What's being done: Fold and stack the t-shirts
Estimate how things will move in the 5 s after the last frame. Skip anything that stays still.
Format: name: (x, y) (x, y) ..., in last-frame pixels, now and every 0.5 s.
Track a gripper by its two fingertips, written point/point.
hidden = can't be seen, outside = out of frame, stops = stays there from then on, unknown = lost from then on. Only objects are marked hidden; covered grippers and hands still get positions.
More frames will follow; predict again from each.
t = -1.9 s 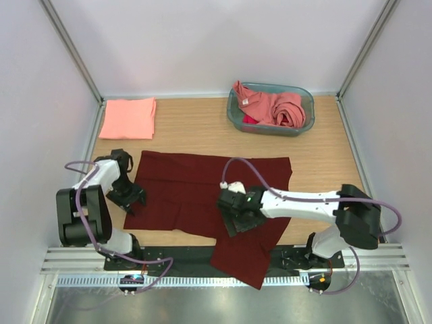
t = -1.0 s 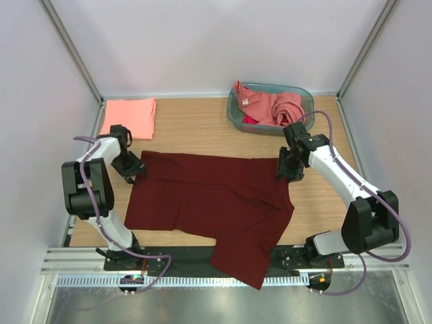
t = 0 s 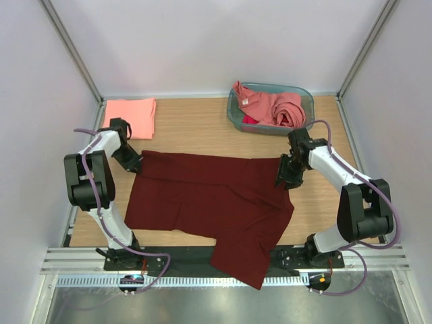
robot's left gripper: (139, 173)/(139, 173) (139, 173)/(139, 173) (139, 171)/(139, 171) (136, 155)/(136, 155) (137, 135)/(137, 135) (140, 138)/(140, 138) (140, 158)/(140, 158) (139, 164)/(139, 164) (138, 166)/(138, 166) (133, 173)/(140, 168) (142, 167)/(145, 165)
robot's right gripper: (276, 186)/(284, 189) (276, 190)/(284, 193) (277, 193)/(278, 193) (283, 162)/(283, 162) (288, 151)/(288, 151) (287, 144)/(287, 144) (285, 165)/(285, 165) (284, 172)/(284, 172) (283, 172)/(283, 172) (280, 174)/(280, 174) (279, 177)/(279, 177)

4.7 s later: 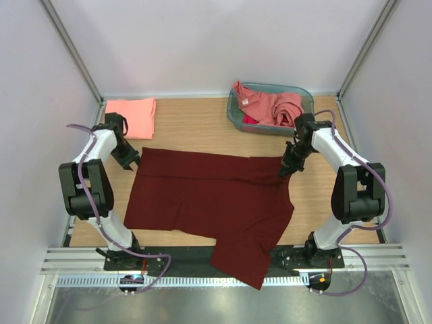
robot's left gripper: (133, 169)/(137, 166) (144, 173)/(147, 171) stops
robot's right gripper: (279, 176)/(279, 176) (275, 175)/(275, 175) (275, 153)/(277, 155) (265, 157)/(272, 159) (260, 176)/(268, 175) (265, 169)/(265, 169) (260, 154)/(260, 154) (256, 145)/(261, 145) (244, 165)/(245, 165) (242, 167)/(248, 169) (245, 166)/(251, 167)

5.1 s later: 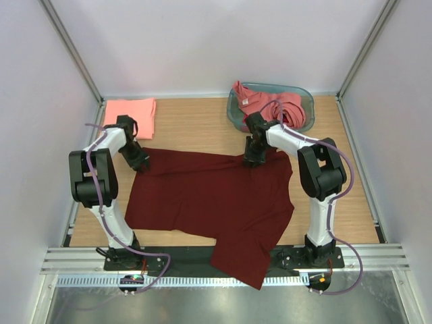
robot's left gripper: (145, 172)/(148, 170) (145, 171)/(148, 169) (145, 171)/(148, 169) (145, 171)/(148, 169) (145, 171)/(148, 169) (145, 172)/(148, 170) (145, 172)/(148, 170) (145, 172)/(148, 170) (144, 172)/(147, 170) (147, 173)/(150, 172) (194, 180)/(199, 178)
robot's right gripper: (246, 166)/(251, 167) (246, 163)/(246, 163) (248, 170)/(248, 170) (245, 171)/(249, 175) (245, 163)/(249, 168) (245, 162)/(245, 162) (247, 163)/(247, 163) (250, 187)/(250, 187) (241, 195)/(244, 198) (276, 170)/(279, 173) (280, 186)/(286, 189)

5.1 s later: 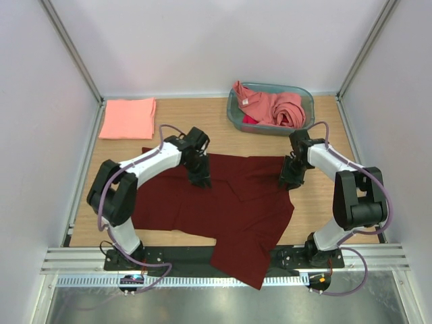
robot's left gripper: (206, 187)/(210, 186) (220, 191)/(225, 190) (229, 198)/(236, 196) (238, 201)/(245, 200) (240, 199)/(244, 198) (238, 198)/(243, 197) (239, 196)/(243, 195) (239, 197)/(245, 195) (240, 197)/(240, 197) (237, 196)/(237, 196) (234, 198)/(234, 198)
robot's right gripper: (280, 187)/(286, 190) (280, 187)/(284, 189) (284, 189)/(284, 189) (284, 189)/(285, 190) (283, 190)/(283, 190) (283, 190)/(283, 190) (283, 190)/(283, 190) (283, 190)/(283, 190) (283, 190)/(283, 190) (284, 201)/(284, 201) (280, 209)/(280, 209)

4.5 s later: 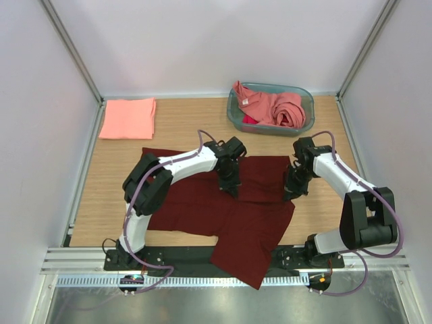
dark red t-shirt: (217, 202) (217, 202) (217, 202) (217, 202) (217, 202) (217, 202) (220, 195) stops
robot's left gripper: (237, 196)/(237, 196) (234, 198)/(234, 198) (229, 200)/(232, 200) (202, 171)/(214, 169) (163, 158)/(170, 154) (161, 163)/(167, 159) (161, 159)/(169, 155) (152, 159)/(165, 151) (131, 209)/(139, 199) (124, 219)/(129, 208) (129, 221)/(132, 215)
robot's right gripper: (284, 200)/(284, 200) (281, 209)/(281, 209) (278, 210)/(284, 212) (280, 156)/(292, 162) (281, 160)/(286, 162) (280, 159)/(285, 162) (282, 148)/(288, 151) (280, 150)/(296, 154) (234, 202)/(251, 198) (238, 216)/(254, 212) (238, 216)/(254, 212)

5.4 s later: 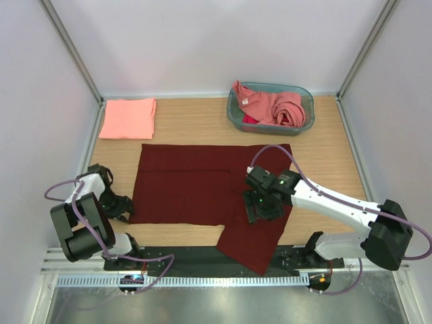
dark red t-shirt: (220, 194) (220, 194) (220, 194) (220, 194) (220, 194) (218, 192) (217, 188) (217, 183) (218, 178) (219, 176) (220, 174)
robot's left gripper: (129, 223)/(132, 214) (125, 225)/(128, 218) (129, 224)/(130, 220) (130, 220)/(130, 220) (130, 220)/(130, 220) (128, 219)/(128, 219) (124, 211)/(124, 211) (121, 204)/(121, 204) (124, 200)/(124, 200) (130, 180)/(130, 180) (132, 176)/(132, 176)
robot's right gripper: (251, 223)/(267, 219) (251, 223)/(268, 221) (251, 223)/(267, 222) (271, 225)/(285, 231) (272, 238)/(280, 243) (273, 219)/(273, 219) (281, 211)/(281, 211) (286, 200)/(286, 200) (283, 187)/(283, 187) (284, 182)/(284, 182) (285, 181)/(285, 181)

